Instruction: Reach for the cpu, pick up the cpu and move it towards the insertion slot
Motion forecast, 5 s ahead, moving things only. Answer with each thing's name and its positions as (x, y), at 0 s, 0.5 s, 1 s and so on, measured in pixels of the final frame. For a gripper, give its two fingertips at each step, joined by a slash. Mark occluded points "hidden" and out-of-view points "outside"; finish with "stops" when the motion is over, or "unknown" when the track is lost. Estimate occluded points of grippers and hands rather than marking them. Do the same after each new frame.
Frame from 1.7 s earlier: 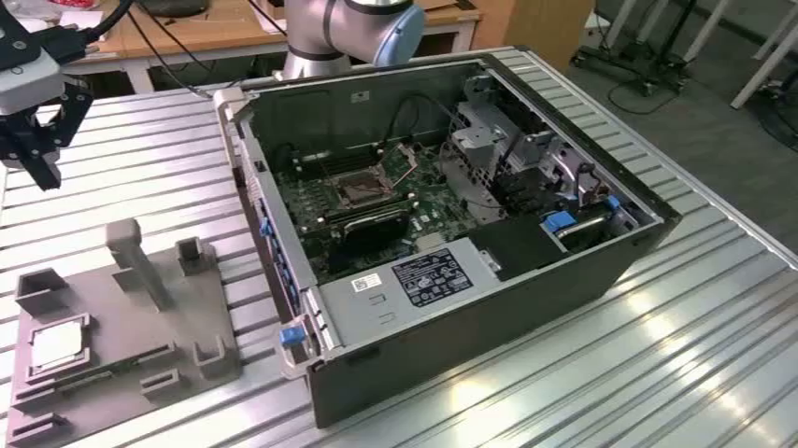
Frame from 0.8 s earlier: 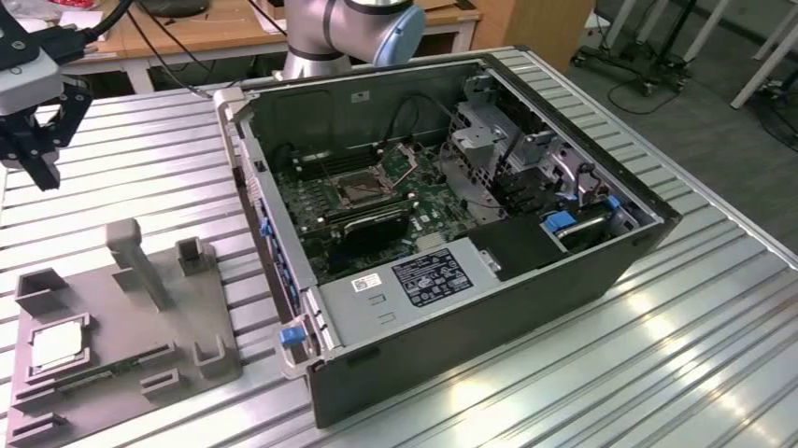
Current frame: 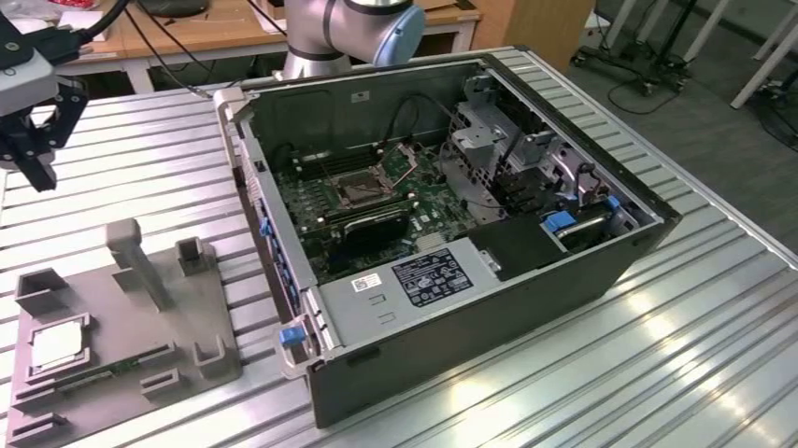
black two-finger robot gripper: (42, 190)/(51, 187) (40, 191)/(49, 187) (37, 192)/(46, 188) (34, 193)/(43, 189) (31, 194)/(40, 190) (28, 195)/(37, 191) (24, 196)/(33, 192) (18, 198)/(27, 194) (12, 200)/(21, 196) (6, 202)/(15, 198) (2, 203)/(11, 199)

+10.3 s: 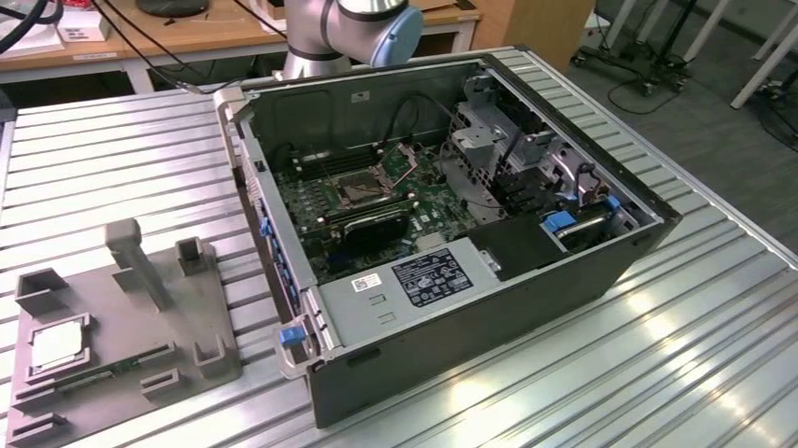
black two-finger robot gripper: outside outside outside outside (4, 219)/(11, 215) (6, 231)/(14, 227) (8, 240)/(15, 235) (9, 241)/(16, 237) (10, 243)/(18, 238) stops

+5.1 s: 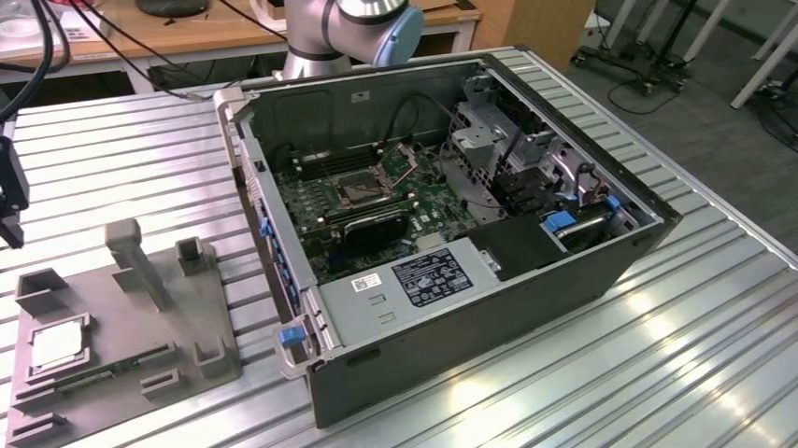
black two-finger robot gripper: (14, 249)/(21, 244) (17, 254)/(25, 249) (20, 260)/(27, 255) (22, 265)/(29, 260) (23, 267)/(30, 262) (24, 268)/(30, 263) (24, 268)/(30, 263) (24, 268)/(30, 263) (25, 270)/(31, 265) (29, 275)/(35, 270) (35, 282)/(41, 277)

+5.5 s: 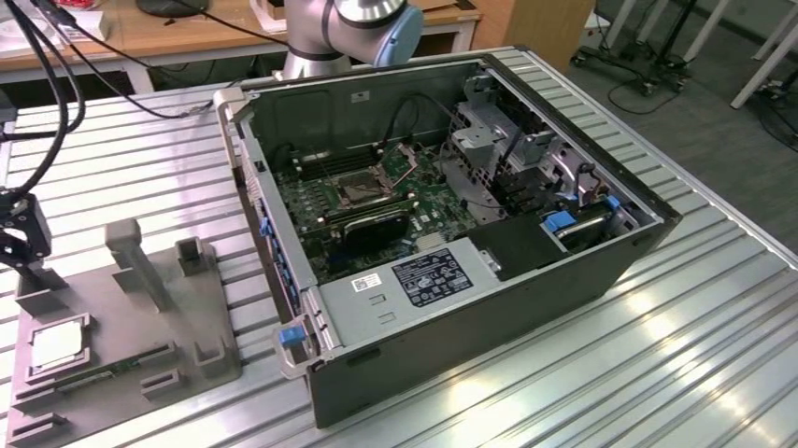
black two-finger robot gripper: (40, 289)/(46, 284) (44, 294)/(51, 289) (48, 299)/(54, 294) (51, 302)/(57, 297) (54, 307)/(61, 302) (58, 313)/(64, 308) (64, 320)/(71, 315) (69, 325)/(76, 320) (73, 329)/(80, 324) (77, 332)/(83, 327) (81, 335)/(87, 330)

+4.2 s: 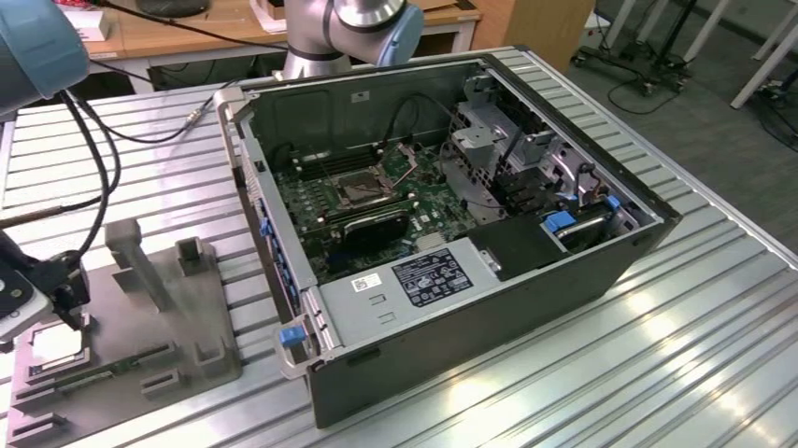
black two-finger robot gripper: (75, 330)/(81, 325) (79, 333)/(85, 328) (82, 335)/(88, 330) (84, 336)/(90, 331) (84, 338)/(91, 333) (85, 340)/(91, 335) (86, 343)/(93, 336) (83, 347)/(94, 334) (79, 350)/(95, 331) (76, 351)/(94, 329) (73, 352)/(94, 326)

